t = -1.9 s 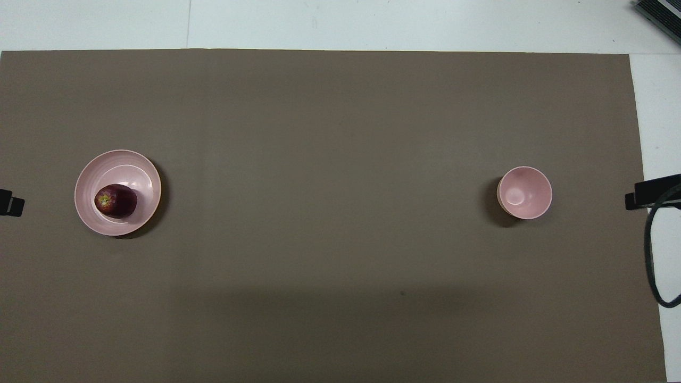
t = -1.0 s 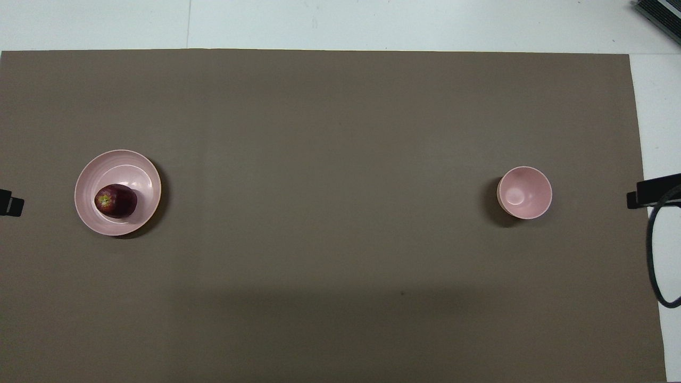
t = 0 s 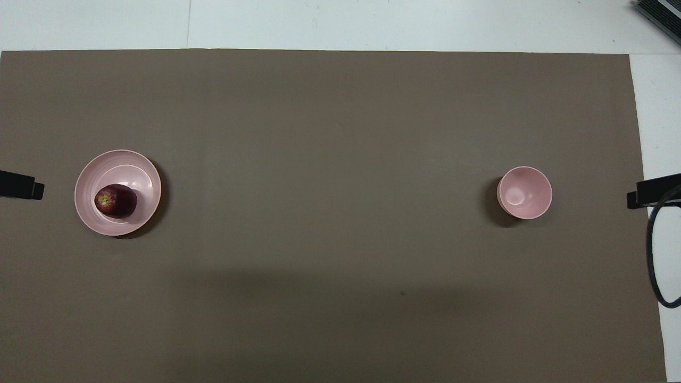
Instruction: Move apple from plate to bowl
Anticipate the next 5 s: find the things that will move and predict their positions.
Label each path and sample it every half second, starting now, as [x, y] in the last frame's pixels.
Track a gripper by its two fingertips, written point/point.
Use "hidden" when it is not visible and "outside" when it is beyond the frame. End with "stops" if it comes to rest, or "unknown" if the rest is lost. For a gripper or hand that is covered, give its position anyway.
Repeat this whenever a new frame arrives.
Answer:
dark red apple: [116, 201] [116, 201] [116, 201] [116, 201] [116, 201] [115, 195] [128, 188] [177, 181] [237, 178] [280, 172] [311, 164]
robot's left gripper: [40, 193]/outside [99, 190]/[48, 182] [115, 202]/[71, 193] [131, 200]/[92, 193] [132, 203]/[96, 196] [129, 197]/[101, 192] [137, 189]/[109, 184] [194, 178]/[170, 180] [244, 171]/[226, 178] [283, 165]/[270, 177] [321, 147]/[309, 163]
robot's right gripper: outside/[633, 201] outside/[633, 201] outside/[633, 201] outside/[633, 201] outside/[633, 201] outside/[633, 201] outside/[636, 201] outside/[631, 204] [642, 216]/[587, 207] [572, 239]/[530, 203] [509, 248]/[476, 192]

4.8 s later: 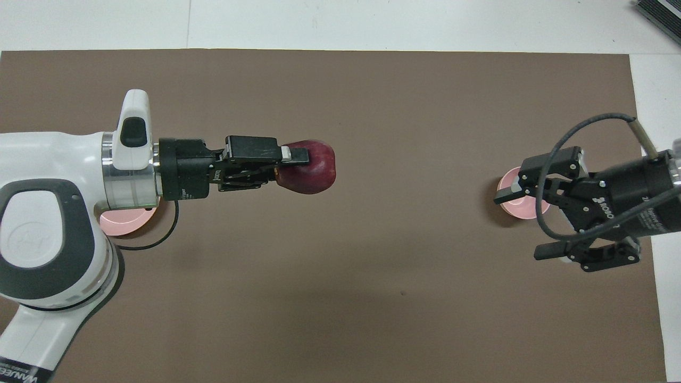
dark red apple: [305, 167] [321, 160] [337, 154] [358, 166] [361, 168] [362, 168] [361, 169] [365, 172] [395, 176] [429, 182] [482, 189]
robot's left gripper: [308, 156]/[295, 170] [325, 137]/[315, 156] [337, 142]/[326, 161] [362, 158]/[347, 174] [362, 158]/[346, 173] [362, 158]/[347, 174] [362, 161]/[347, 176] [362, 162]/[346, 178] [356, 158]/[335, 179] [348, 203]/[310, 206] [261, 208]/[219, 208]
robot's right gripper: [534, 250]/[497, 200] [477, 241]/[448, 180] [438, 201]/[420, 135] [393, 187]/[378, 123] [384, 189]/[367, 127] [372, 198]/[353, 137] [365, 197]/[349, 148] [366, 199]/[349, 149] [376, 197]/[358, 149] [438, 196]/[410, 161] [498, 191]/[464, 178]

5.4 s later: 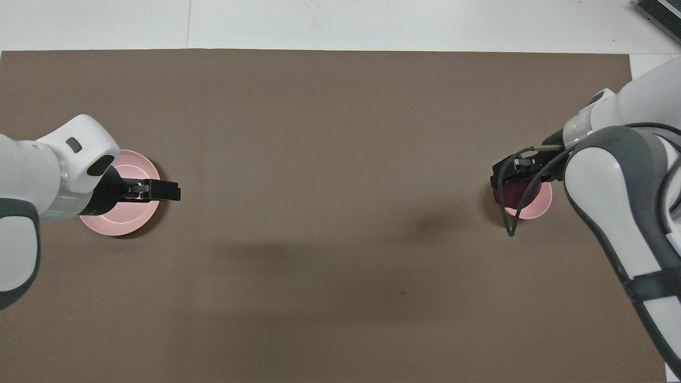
dark red apple: [517, 189] [533, 187] [533, 190] [530, 192] [526, 193] [524, 194] stops
robot's left gripper: [178, 194]/[132, 196] [110, 167]/[57, 163] [60, 178]/outside [48, 198]/outside [47, 200]/outside [42, 201]/outside [39, 201]/outside [36, 202]/outside [34, 202]/outside [30, 202]/outside [29, 202]/outside
robot's right gripper: [527, 181]/[494, 182] [544, 177]/[513, 183] [545, 180]/[516, 187] [543, 182]/[514, 189] [540, 183]/[511, 189] [538, 183]/[510, 190] [537, 184]/[509, 191] [536, 185]/[508, 192] [536, 186]/[508, 192] [539, 185]/[506, 192] [544, 179]/[509, 185]

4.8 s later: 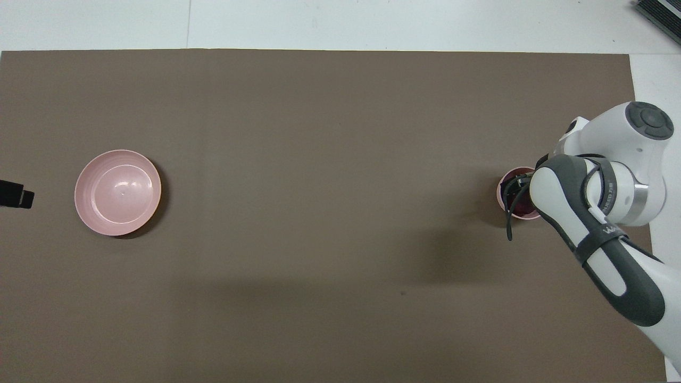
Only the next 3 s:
robot's right gripper: [540, 184]/[506, 191] [557, 177]/[518, 178] [601, 182]/[553, 180] [666, 196]/[607, 193] outside/[649, 203] outside/[646, 207] outside/[641, 212]

